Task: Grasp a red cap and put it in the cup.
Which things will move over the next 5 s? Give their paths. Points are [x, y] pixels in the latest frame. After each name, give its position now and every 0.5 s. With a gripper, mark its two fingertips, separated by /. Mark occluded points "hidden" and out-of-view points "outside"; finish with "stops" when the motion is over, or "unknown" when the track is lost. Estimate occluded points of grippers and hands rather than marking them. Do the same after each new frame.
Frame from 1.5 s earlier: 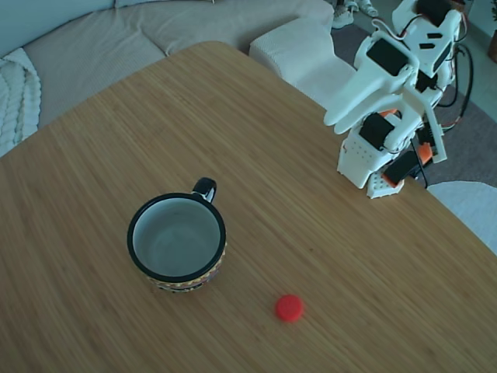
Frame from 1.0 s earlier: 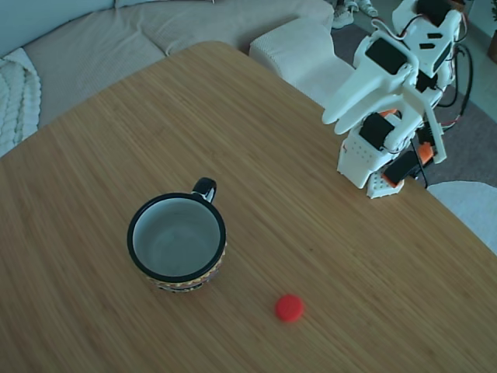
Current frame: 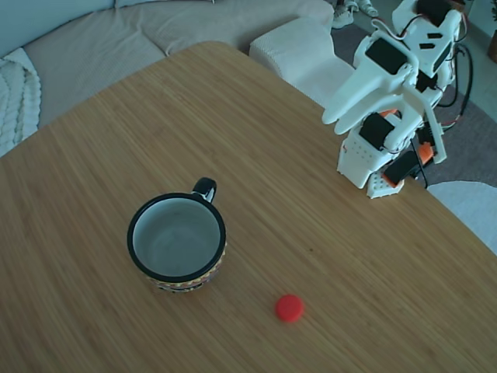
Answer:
gripper: [331, 131]/[338, 141] [332, 128]/[337, 141] [306, 140]/[318, 150] [295, 241]/[309, 219] [300, 266]/[307, 230] [301, 271]/[309, 235] [276, 272]/[288, 239] [285, 283]/[294, 249] [295, 297]/[302, 262] [279, 301]/[289, 267] [278, 308]/[287, 274]

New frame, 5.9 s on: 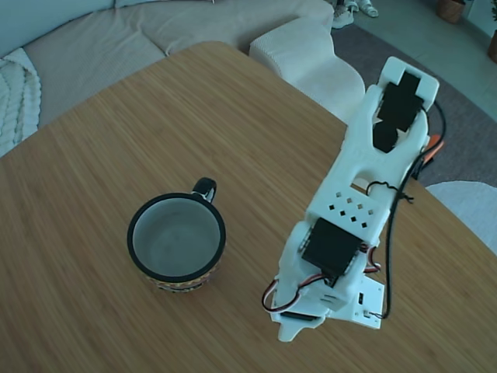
red bottle cap: hidden hidden hidden hidden [289, 314] hidden [289, 314] [288, 310] [258, 265] [228, 220] [199, 175]
gripper: [287, 319]/[294, 285] [284, 325]/[290, 290] [273, 324]/[281, 290] [274, 325]/[282, 291] [274, 315]/[283, 283] [281, 316]/[288, 283] [291, 321]/[296, 289] [288, 321]/[292, 302] [257, 292]/[265, 273] [241, 225]/[252, 212] [186, 180]/[203, 174]

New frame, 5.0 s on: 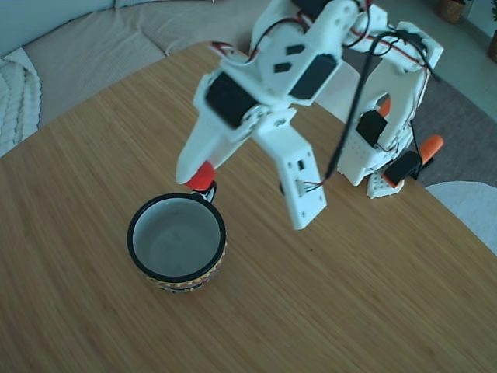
red bottle cap: [199, 175] [171, 218] [165, 242] [172, 248] [178, 255] [185, 262] stops
gripper: [186, 180]/[203, 174] [160, 223]/[177, 214] [153, 245]/[170, 234] [170, 263]/[185, 250] [170, 264]/[201, 239] [168, 245]/[203, 222] [222, 162]/[253, 155] [295, 107]/[309, 118] [321, 101]/[325, 118] [323, 104]/[326, 121] [318, 115]/[325, 129]

